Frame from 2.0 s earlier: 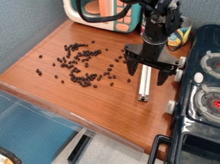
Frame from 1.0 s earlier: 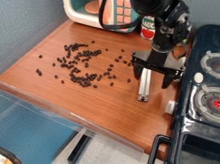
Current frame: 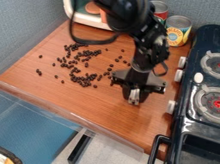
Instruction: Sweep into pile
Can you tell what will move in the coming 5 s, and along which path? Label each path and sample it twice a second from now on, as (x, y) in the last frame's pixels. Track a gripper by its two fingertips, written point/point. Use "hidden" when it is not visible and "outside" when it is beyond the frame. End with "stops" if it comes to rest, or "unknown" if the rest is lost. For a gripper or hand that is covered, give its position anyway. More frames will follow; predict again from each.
silver metal bar: (139, 78) (122, 72) (109, 91) (119, 86) (129, 84) (130, 88) (119, 84) (97, 84) (100, 69) (120, 75) (128, 86)
black robot gripper: (126, 99)/(142, 102) (103, 92)/(118, 99) (88, 110)/(101, 119) (99, 105)/(113, 112) (110, 102)/(123, 109) (111, 104)/(124, 111) (100, 99)/(112, 106) (78, 98)/(90, 105) (81, 85)/(94, 92) (102, 91)/(115, 98) (109, 102)/(122, 109)

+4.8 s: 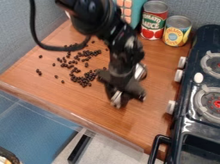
silver metal bar: (129, 84) (122, 87) (99, 80) (76, 72) (57, 65) (75, 58) (93, 51) (128, 60) (140, 66) (134, 63) (120, 59)
dark coffee beans: (81, 64) (80, 64) (76, 63) (72, 62) (63, 59) stops
black robot gripper: (111, 100)/(123, 107) (104, 103)/(117, 109) (81, 95)/(93, 101) (58, 87)/(70, 92) (39, 80)/(51, 85) (58, 73)/(70, 79) (76, 67)/(89, 72) (111, 76)/(124, 81) (125, 81)/(138, 86) (119, 77)/(132, 82) (105, 74)/(118, 77)

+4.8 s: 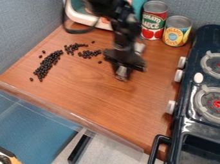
silver metal bar: (131, 60) (103, 56) (84, 52) (81, 48) (78, 43) (78, 41) (92, 47) (90, 49) (77, 50) (60, 43) (65, 36)
dark coffee beans: (63, 59) (59, 59) (57, 58) (55, 58) (54, 58) (53, 59) stops
black robot gripper: (116, 75)/(128, 79) (90, 71)/(102, 74) (73, 68)/(85, 70) (71, 64)/(83, 65) (68, 60)/(81, 61) (69, 58)/(82, 58) (85, 63)/(97, 64) (83, 65)/(96, 65) (70, 67)/(83, 66) (53, 62)/(67, 60) (61, 55)/(75, 52)

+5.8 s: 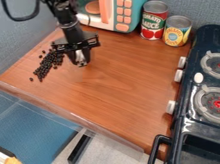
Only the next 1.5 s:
silver metal bar: (78, 46) (87, 47) (88, 48) (65, 53)
black robot gripper: (75, 65)/(88, 62) (86, 65)/(98, 63) (87, 65)/(99, 63) (61, 71)/(73, 69)

